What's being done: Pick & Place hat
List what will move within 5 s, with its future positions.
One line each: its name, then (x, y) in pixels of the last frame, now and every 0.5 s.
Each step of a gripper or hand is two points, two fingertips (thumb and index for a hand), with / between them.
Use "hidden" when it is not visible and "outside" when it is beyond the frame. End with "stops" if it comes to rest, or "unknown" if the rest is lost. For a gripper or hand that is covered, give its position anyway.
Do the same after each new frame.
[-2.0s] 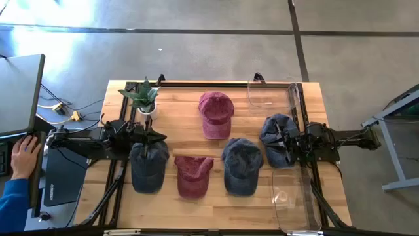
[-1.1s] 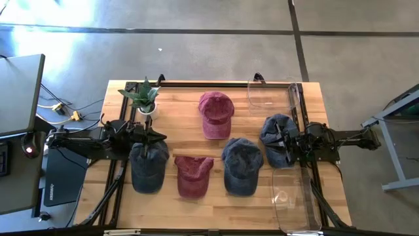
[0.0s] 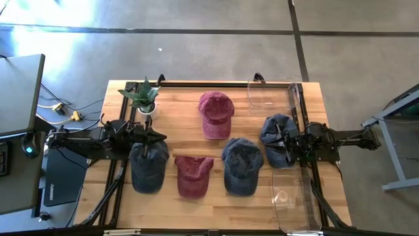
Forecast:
pinkish-red baseball cap: (216, 115) (216, 115) (216, 115) (216, 115) (216, 115) (215, 114) (214, 114) (212, 118) (211, 121) (210, 124) (211, 126)
hand on the left: outside outside outside outside (194, 234)/(203, 222) (190, 234)/(199, 226) (186, 235)/(194, 229) outside outside outside outside
robot's left gripper: (167, 138)/(167, 138) (166, 134)/(166, 134) (178, 121)/(179, 125) (219, 95)/(221, 106) (217, 91)/(217, 99) (215, 100)/(216, 106) (212, 96)/(212, 97) (217, 106)/(217, 106) (212, 141)/(212, 142) (208, 140)/(207, 146) (204, 131)/(205, 134)

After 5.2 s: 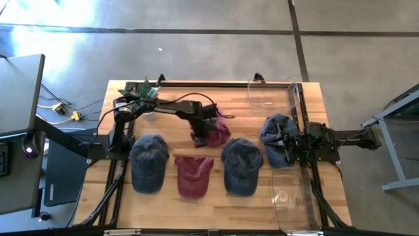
robot's left gripper: (205, 143)/(205, 145) (205, 140)/(205, 142) (203, 141)/(202, 147) (201, 139)/(201, 146) (192, 121)/(194, 127) (190, 132)/(192, 138) (192, 136)/(195, 142) (187, 128)/(191, 134) (195, 135)/(198, 141) (209, 132)/(211, 139) (205, 129)/(207, 134)
robot's right gripper: (264, 144)/(264, 144) (264, 144)/(264, 144) (264, 144)/(264, 144) (264, 140)/(264, 140) (267, 120)/(267, 119) (244, 133)/(244, 132) (214, 144)/(214, 144) (233, 124)/(233, 124) (224, 143)/(223, 141) (220, 142)/(219, 137) (222, 144)/(222, 144)

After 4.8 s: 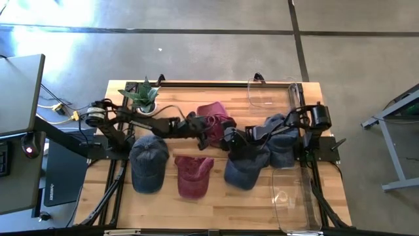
pinkish-red baseball cap: (215, 124) (215, 130) (215, 129) (215, 130) (215, 131) (216, 132) (217, 134) (218, 136) (219, 137) (215, 137) (213, 136)
robot's left gripper: (209, 128)/(211, 133) (197, 124)/(201, 129) (209, 138)/(211, 144) (203, 130)/(204, 133) (206, 134)/(206, 137) (217, 142)/(217, 145) (218, 143)/(217, 152) (212, 139)/(211, 145) (210, 151)/(210, 151) (204, 150)/(204, 150) (204, 149)/(204, 149)
robot's right gripper: (220, 142)/(220, 141) (223, 151)/(223, 151) (222, 148)/(222, 148) (223, 152)/(223, 152) (225, 149)/(224, 147) (227, 149)/(225, 144) (227, 143)/(227, 142) (226, 148)/(226, 147) (229, 152)/(228, 147) (219, 143)/(219, 143) (218, 144)/(218, 144)

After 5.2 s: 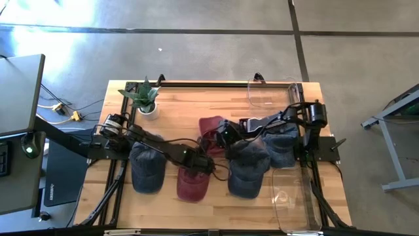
pinkish-red baseball cap: (213, 136) (212, 137) (214, 132) (215, 130) (216, 130) (225, 115) (252, 92) (279, 88) (280, 86) (283, 89) (283, 92)
robot's left gripper: (204, 155)/(204, 155) (207, 155)/(207, 155) (204, 146)/(204, 146) (207, 145)/(207, 145) (206, 132)/(205, 135) (198, 129)/(198, 135) (205, 142)/(206, 147) stops
robot's right gripper: (220, 143)/(220, 143) (220, 137)/(220, 137) (230, 148)/(228, 140) (222, 146)/(221, 140) (221, 142)/(221, 140) (232, 113)/(232, 113) (264, 76)/(264, 76) (281, 83)/(282, 82) (283, 75)/(284, 75) (284, 80)/(285, 80) (286, 84)/(286, 83)

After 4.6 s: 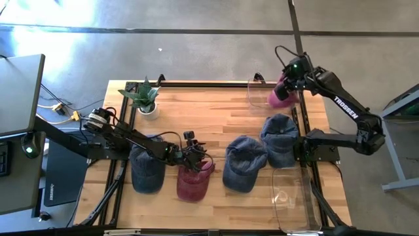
dark blue baseball cap: (244, 164) (244, 164) (244, 164) (244, 164) (244, 164) (244, 164) (242, 160) (233, 139) (226, 125) (226, 135) (226, 144)
robot's left gripper: (206, 144)/(207, 150) (206, 144)/(207, 150) (206, 146)/(208, 152) (208, 146)/(209, 152) (207, 146)/(208, 152) (208, 148)/(209, 154) (208, 149)/(209, 155) (206, 147)/(207, 153) (194, 148)/(196, 153) (201, 167)/(200, 173) (201, 154)/(201, 160)
robot's right gripper: (285, 83)/(285, 83) (286, 84)/(287, 83) (284, 87)/(290, 83) (275, 89)/(277, 87) (287, 84)/(287, 84) (261, 116)/(263, 114) (250, 150)/(250, 141) (243, 147)/(243, 146) (229, 115)/(229, 115) (234, 164)/(234, 162) (230, 151)/(229, 142)

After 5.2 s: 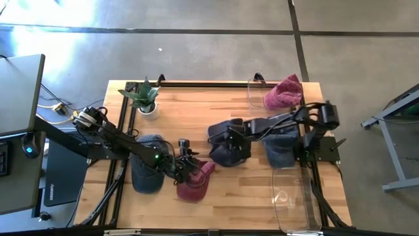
dark blue baseball cap: (228, 144) (228, 142) (228, 142) (226, 147) (226, 147) (226, 145) (224, 134) (226, 149) (227, 160) stops
robot's left gripper: (199, 154)/(199, 160) (199, 154)/(200, 160) (199, 153)/(199, 160) (204, 162)/(203, 168) (204, 162)/(203, 169) (204, 162)/(203, 168) (199, 152)/(199, 158) (199, 137)/(201, 143) (208, 133)/(209, 138) (212, 138)/(212, 143) (216, 142)/(216, 146)
robot's right gripper: (235, 147)/(233, 139) (235, 142)/(234, 142) (225, 147)/(224, 145) (219, 157)/(217, 149) (229, 147)/(226, 140) (228, 145)/(228, 144) (227, 131)/(227, 131) (230, 149)/(230, 149) (229, 157)/(229, 157) (228, 159)/(228, 159) (224, 153)/(224, 153)

